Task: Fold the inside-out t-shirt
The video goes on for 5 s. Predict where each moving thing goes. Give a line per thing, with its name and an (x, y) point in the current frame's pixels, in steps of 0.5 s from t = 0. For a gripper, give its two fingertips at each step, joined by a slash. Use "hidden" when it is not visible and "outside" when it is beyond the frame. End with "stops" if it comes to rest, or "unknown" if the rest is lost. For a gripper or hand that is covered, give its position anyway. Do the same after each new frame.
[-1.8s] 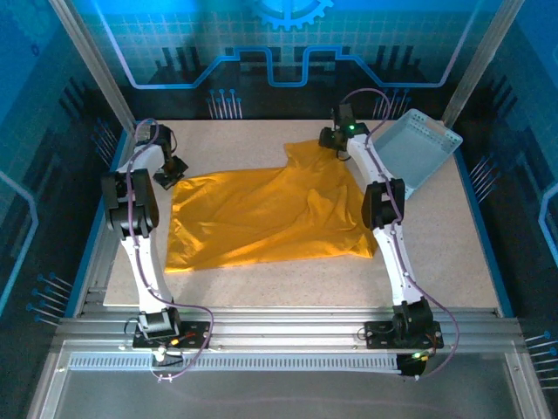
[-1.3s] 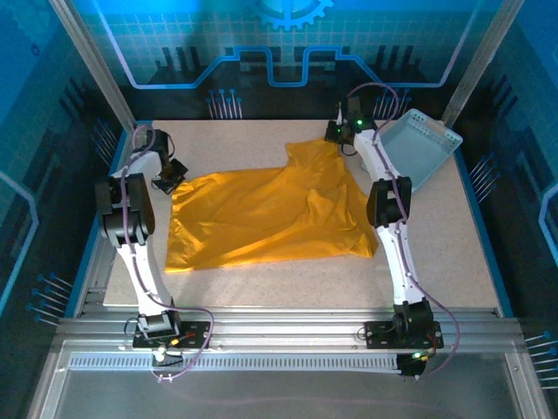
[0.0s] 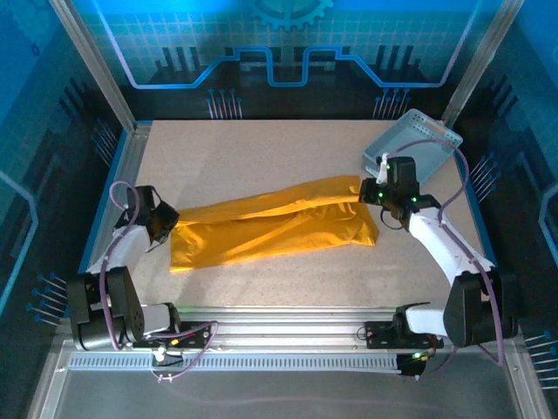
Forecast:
yellow t-shirt: (276, 224) (276, 228) (278, 234) (279, 236) (279, 237) (278, 238) (276, 238) (297, 235) (294, 236) (275, 242) (268, 245)
robot's left gripper: (172, 219)/(172, 219) (172, 242)/(172, 241) (171, 246)/(171, 246) (160, 248)/(171, 232) (179, 236)/(192, 222) (179, 250)/(192, 236) (178, 250)/(191, 237) (205, 250)/(220, 238) (203, 244)/(214, 235) (215, 250)/(221, 245) (219, 248)/(224, 244)
robot's right gripper: (364, 186)/(364, 186) (368, 219)/(369, 219) (374, 222)/(375, 222) (368, 215)/(393, 225) (349, 212)/(377, 217) (342, 218)/(363, 221) (348, 220)/(349, 220) (378, 203)/(379, 203) (345, 189)/(346, 189) (280, 211)/(281, 211) (242, 221)/(243, 221)

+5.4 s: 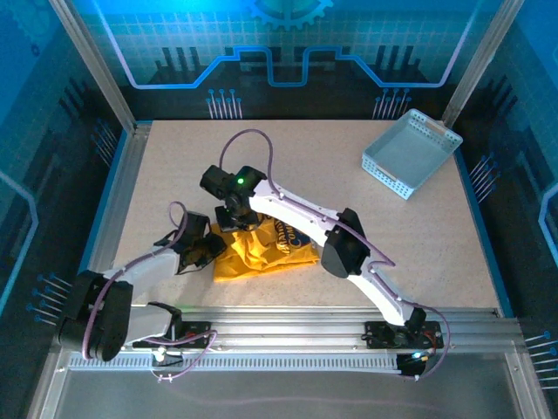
yellow t-shirt: (264, 247) (264, 247) (264, 247) (273, 244) (287, 239) (290, 236) (290, 234) (288, 232) (287, 230) (289, 226) (289, 224)
robot's left gripper: (217, 251)/(222, 247) (194, 258)/(204, 249) (226, 242)/(238, 237) (243, 233)/(249, 231) (273, 191)/(289, 192) (278, 216)/(294, 225) (262, 202)/(264, 202) (248, 200)/(252, 198) (240, 204)/(243, 201) (228, 205)/(239, 196) (237, 214)/(253, 204)
robot's right gripper: (232, 230)/(234, 230) (230, 219)/(250, 213) (287, 216)/(305, 212) (310, 238)/(323, 237) (310, 242)/(327, 243) (333, 214)/(350, 217) (322, 219)/(339, 220) (295, 187)/(310, 186) (292, 176)/(293, 176) (285, 178)/(300, 176) (290, 177)/(311, 174)

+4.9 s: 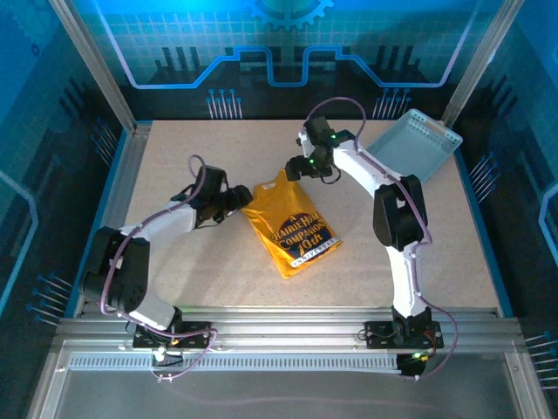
yellow t-shirt: (289, 224) (289, 224) (282, 233) (284, 225) (286, 218) (284, 182) (284, 162) (289, 199) (282, 192) stops
robot's left gripper: (231, 209)/(248, 198) (244, 219)/(256, 212) (249, 215)/(261, 210) (251, 215)/(259, 212) (263, 211)/(264, 211) (258, 177)/(258, 176) (259, 147)/(259, 147) (266, 201)/(266, 201) (258, 181)/(259, 181) (248, 179)/(256, 174) (242, 171)/(255, 162)
robot's right gripper: (291, 177)/(312, 174) (290, 187)/(303, 185) (305, 203)/(315, 204) (298, 201)/(305, 202) (304, 203)/(304, 203) (303, 156)/(304, 156) (306, 130)/(307, 130) (315, 179)/(315, 179) (307, 161)/(307, 161) (295, 161)/(295, 162) (292, 159)/(292, 159)

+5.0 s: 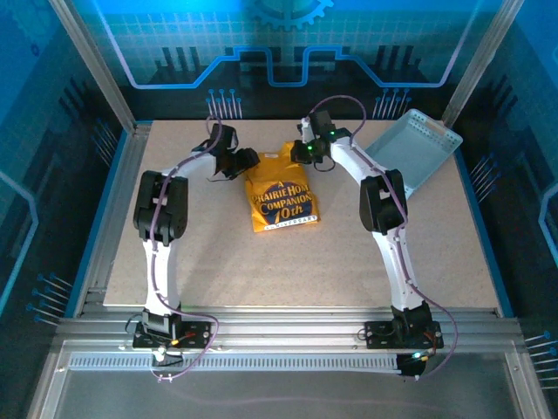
yellow t-shirt: (281, 189) (281, 189) (275, 177) (268, 164) (262, 135) (274, 166) (280, 213) (275, 173) (272, 156) (271, 170) (270, 188)
robot's left gripper: (242, 170)/(255, 162) (239, 178)/(254, 169) (255, 169)/(266, 163) (255, 170)/(255, 169) (249, 109)/(250, 108) (253, 165)/(254, 165) (266, 213)/(266, 213) (254, 156)/(255, 156) (250, 129)/(251, 129) (262, 192)/(262, 192) (253, 217)/(253, 217)
robot's right gripper: (292, 159)/(292, 159) (291, 158)/(291, 158) (285, 161)/(285, 161) (287, 160)/(287, 160) (289, 111)/(289, 111) (293, 156)/(294, 156) (309, 201)/(309, 201) (302, 149)/(302, 149) (294, 120)/(294, 120) (300, 183)/(300, 183) (297, 204)/(297, 204)

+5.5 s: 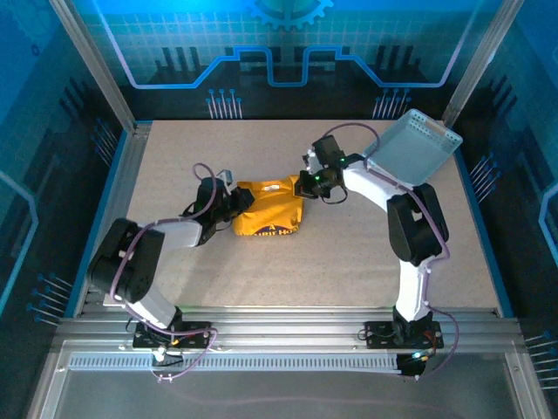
yellow t-shirt: (269, 207) (269, 206) (269, 206) (269, 206) (270, 206) (264, 195) (225, 167) (208, 158) stops
robot's left gripper: (251, 195)/(252, 195) (242, 194)/(250, 188) (232, 189)/(246, 183) (245, 204)/(257, 198) (244, 208)/(263, 203) (256, 205)/(279, 204) (195, 175)/(218, 172) (170, 182)/(198, 174) (180, 209)/(209, 207) (185, 197)/(214, 200) (185, 192)/(213, 194)
robot's right gripper: (296, 194)/(297, 194) (296, 191)/(303, 193) (302, 184)/(316, 185) (293, 211)/(304, 211) (313, 206)/(330, 208) (327, 215)/(348, 217) (349, 213)/(370, 218) (358, 214)/(383, 216) (367, 215)/(394, 213) (358, 203)/(383, 198) (358, 198)/(387, 193)

